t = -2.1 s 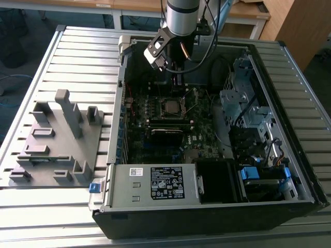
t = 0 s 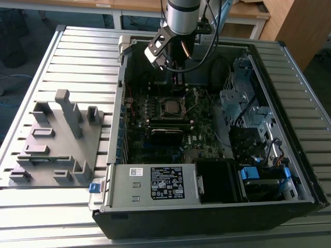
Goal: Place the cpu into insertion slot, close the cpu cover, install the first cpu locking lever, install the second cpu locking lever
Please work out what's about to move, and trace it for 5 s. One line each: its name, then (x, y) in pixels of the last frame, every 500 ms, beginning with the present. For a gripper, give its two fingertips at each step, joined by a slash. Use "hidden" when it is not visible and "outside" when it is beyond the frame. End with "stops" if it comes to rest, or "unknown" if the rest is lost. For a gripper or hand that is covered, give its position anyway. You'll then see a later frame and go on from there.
black robot gripper: (177, 95)/(177, 92) (179, 94)/(179, 92) (180, 94)/(180, 92) (182, 94)/(182, 91) (182, 94)/(182, 91) (182, 93)/(182, 91) (182, 93)/(182, 90) (182, 92)/(182, 90) (183, 92)/(183, 90) (185, 92)/(185, 90) (187, 93)/(187, 90)

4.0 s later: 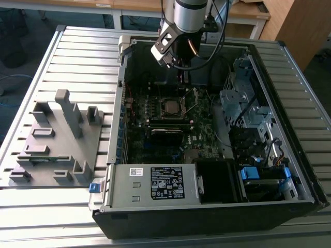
black robot gripper: (183, 92)/(183, 90) (185, 92)/(185, 90) (187, 93)/(187, 90) (191, 93)/(191, 90) (194, 93)/(194, 91) (197, 94)/(197, 91) (200, 94)/(200, 91) (203, 94)/(203, 92) (205, 95)/(205, 92) (207, 95)/(207, 92) (207, 96)/(207, 94)

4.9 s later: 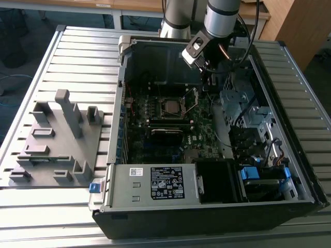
metal CPU socket cover: (190, 101) (190, 101) (189, 101) (189, 100) (187, 99) (184, 99) (178, 103) (172, 107) stops
black robot gripper: (207, 96)/(207, 94) (206, 98)/(206, 95) (204, 98)/(204, 96) (202, 98)/(202, 96) (197, 98)/(197, 95) (191, 98)/(191, 95) (185, 97)/(185, 95) (180, 97)/(180, 95) (177, 97)/(177, 95) (175, 97)/(175, 95) (173, 97)/(173, 95)

